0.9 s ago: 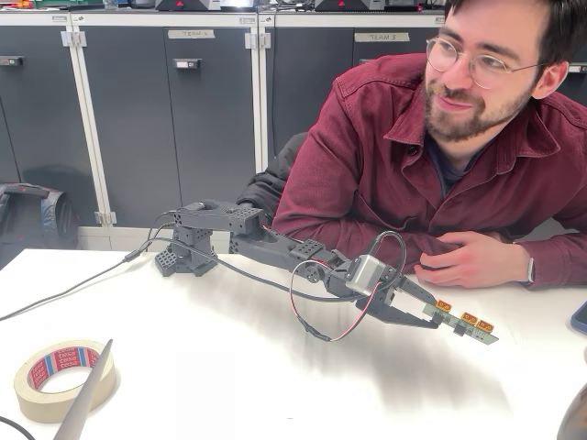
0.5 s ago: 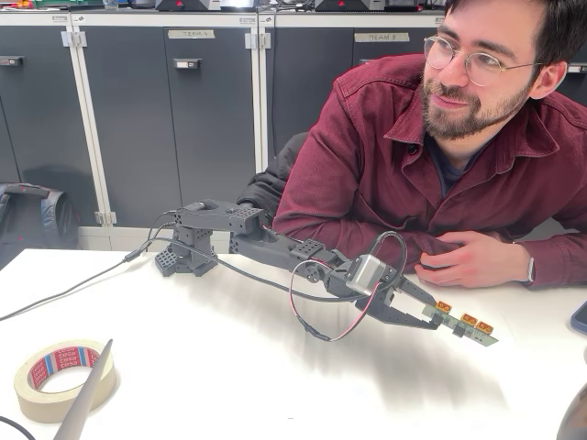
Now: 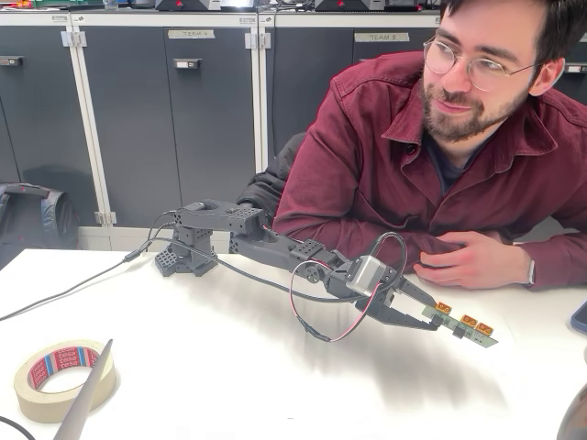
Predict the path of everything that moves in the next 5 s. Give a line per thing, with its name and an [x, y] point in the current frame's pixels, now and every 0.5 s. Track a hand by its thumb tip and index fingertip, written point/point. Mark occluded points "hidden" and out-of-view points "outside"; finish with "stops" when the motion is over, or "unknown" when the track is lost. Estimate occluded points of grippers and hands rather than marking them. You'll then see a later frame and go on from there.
hand (with wristwatch) on the right: [437, 238]/[420, 258] [491, 281]/[448, 333] [514, 309]/[445, 356] [517, 316]/[446, 355] [514, 320]/[446, 353] [510, 322]/[446, 348] [509, 321]/[446, 346] [506, 319]/[445, 344] [503, 317]/[445, 343] stops
far-left hand (second person): outside outside outside outside outside [13, 183]/[46, 181] [2, 173]/[23, 172] [3, 199]/[41, 190] outside outside outside

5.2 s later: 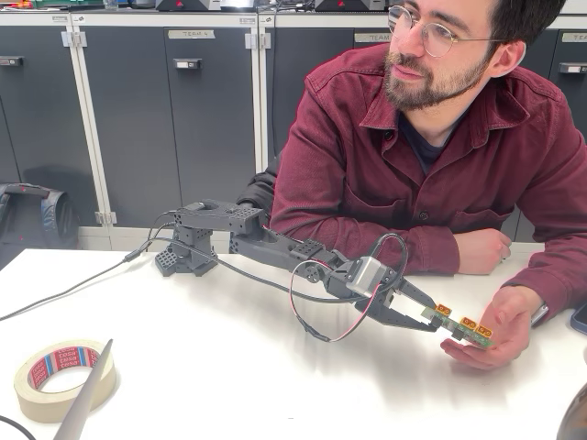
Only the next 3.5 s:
hand (with wristwatch) on the right: [500, 315]/[443, 343] [499, 315]/[443, 342] [496, 315]/[442, 342] [495, 315]/[442, 342] [494, 314]/[441, 341] [493, 313]/[441, 341] [490, 314]/[442, 341] [485, 325]/[446, 339]
hand (seated man's other hand) on the left: [509, 240]/[503, 253] [509, 240]/[503, 253] [514, 236]/[521, 243] [491, 184]/[504, 188] [468, 132]/[486, 133] [448, 90]/[471, 86] [447, 87]/[468, 79] [448, 89]/[468, 82]

